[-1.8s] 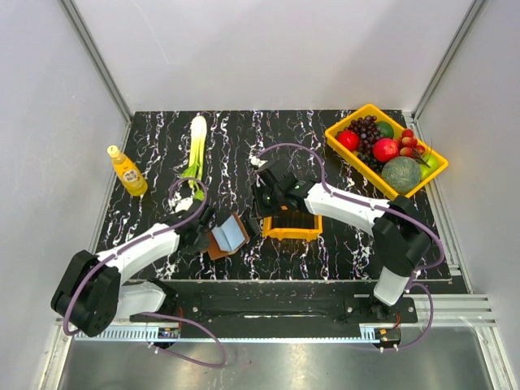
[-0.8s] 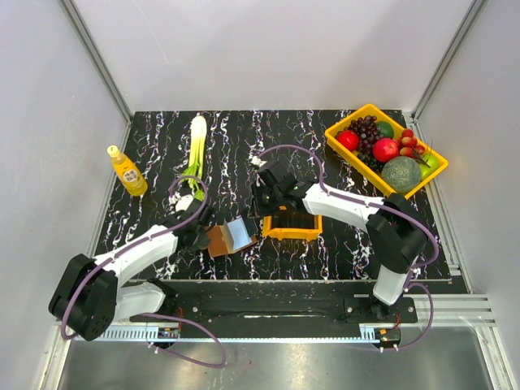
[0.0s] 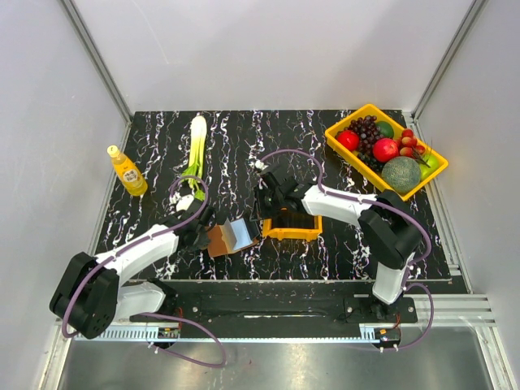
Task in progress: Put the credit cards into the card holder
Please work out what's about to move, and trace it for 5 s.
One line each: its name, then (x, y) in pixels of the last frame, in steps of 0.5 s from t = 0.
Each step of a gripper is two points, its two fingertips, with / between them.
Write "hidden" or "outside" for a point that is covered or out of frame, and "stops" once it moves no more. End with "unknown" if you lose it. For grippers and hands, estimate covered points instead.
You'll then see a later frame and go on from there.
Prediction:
brown leather card holder: (232, 238) (232, 238) (232, 238) (232, 238) (232, 237) (232, 237) (232, 238) (234, 239) (239, 236) (245, 232) (245, 232)
black credit card: (252, 228) (252, 229) (253, 230) (253, 230) (254, 232) (250, 230) (244, 231) (235, 234) (237, 227) (243, 219) (236, 226)
left gripper: (207, 244)/(210, 239) (208, 244)/(211, 239) (208, 244)/(211, 239) (208, 244)/(211, 239) (208, 244)/(211, 239) (208, 244)/(211, 239) (208, 243)/(212, 239) (209, 243)/(213, 239) (212, 240)/(215, 236) stops
right gripper: (252, 221)/(255, 219) (252, 222)/(256, 220) (253, 223)/(256, 221) (254, 222)/(258, 220) (255, 224)/(258, 223) (251, 224)/(254, 222) (244, 225)/(248, 223) (235, 227)/(239, 225) (238, 220)/(242, 219) (244, 213)/(247, 212) (236, 219)/(239, 217)

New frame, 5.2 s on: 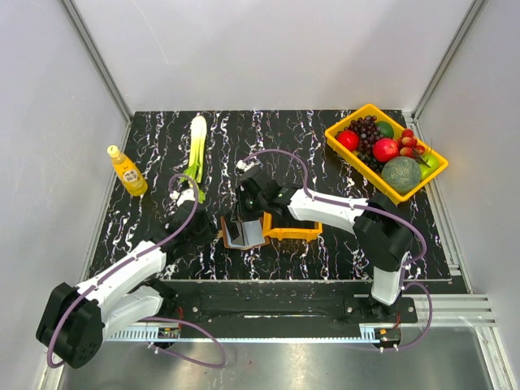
black credit card: (232, 229) (232, 226) (234, 226) (236, 226) (237, 227) (236, 231) (235, 235) (235, 237) (235, 236) (236, 236) (246, 231)
right gripper: (232, 222)/(236, 220) (232, 219)/(236, 218) (234, 220)/(237, 218) (235, 220)/(239, 219) (236, 222)/(240, 221) (236, 225)/(239, 224) (236, 229)/(239, 227) (235, 230)/(238, 229) (235, 229)/(239, 228) (236, 228)/(240, 227) (247, 223)/(250, 221)

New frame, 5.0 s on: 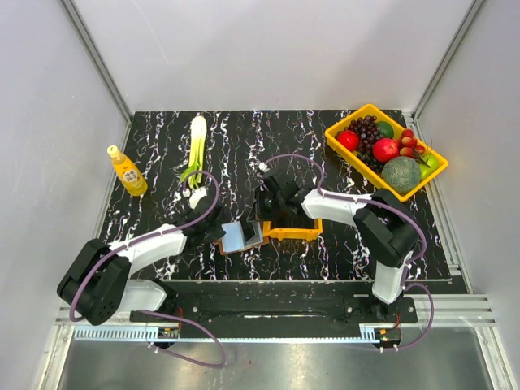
black credit card: (247, 231) (246, 234) (245, 236) (244, 235) (244, 236) (243, 236) (240, 237) (239, 238) (243, 239) stops
right gripper: (248, 223)/(251, 221) (247, 226)/(250, 225) (246, 227)/(249, 227) (245, 227)/(248, 227) (244, 227)/(248, 227) (243, 228)/(246, 228) (241, 231)/(245, 230) (242, 234)/(245, 233) (246, 235)/(249, 235) stops

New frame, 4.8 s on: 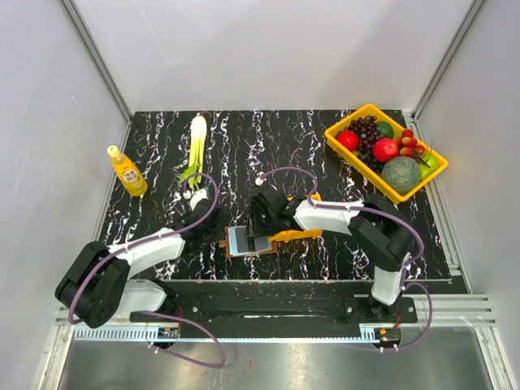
brown leather card holder: (250, 241) (250, 241) (250, 241) (250, 241) (249, 241) (249, 241) (249, 241) (247, 241) (246, 240) (238, 241) (236, 242)
black credit card: (245, 240) (244, 240) (240, 240) (239, 241) (237, 243) (237, 243) (237, 243) (237, 242) (236, 242) (235, 243) hidden
small orange bin: (295, 219) (295, 219) (295, 219) (295, 219) (296, 217) (310, 207) stops
left gripper: (221, 240)/(224, 236) (221, 240)/(224, 236) (222, 240)/(225, 236) (222, 240)/(225, 236) (217, 246)/(221, 241) stops
right gripper: (247, 237)/(251, 236) (245, 237)/(250, 237) (241, 236)/(249, 238) (237, 236)/(248, 239) (261, 232)/(270, 234) (279, 230)/(283, 235) (270, 237)/(278, 239) (265, 238)/(275, 240) (262, 236)/(273, 239) (247, 233)/(258, 236) (232, 238)/(244, 240)

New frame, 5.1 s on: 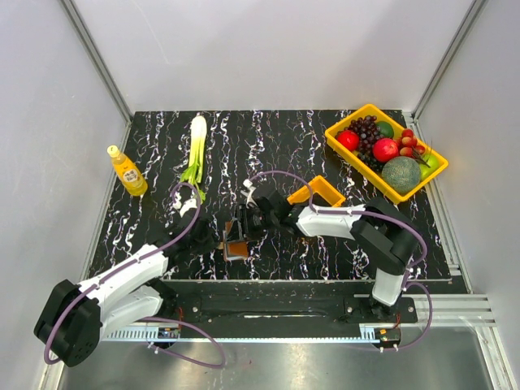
right gripper: (227, 239)/(240, 241) (231, 237)/(243, 240) (244, 233)/(252, 235) (240, 241)/(247, 242) (234, 242)/(241, 242) (229, 243)/(237, 243) stops

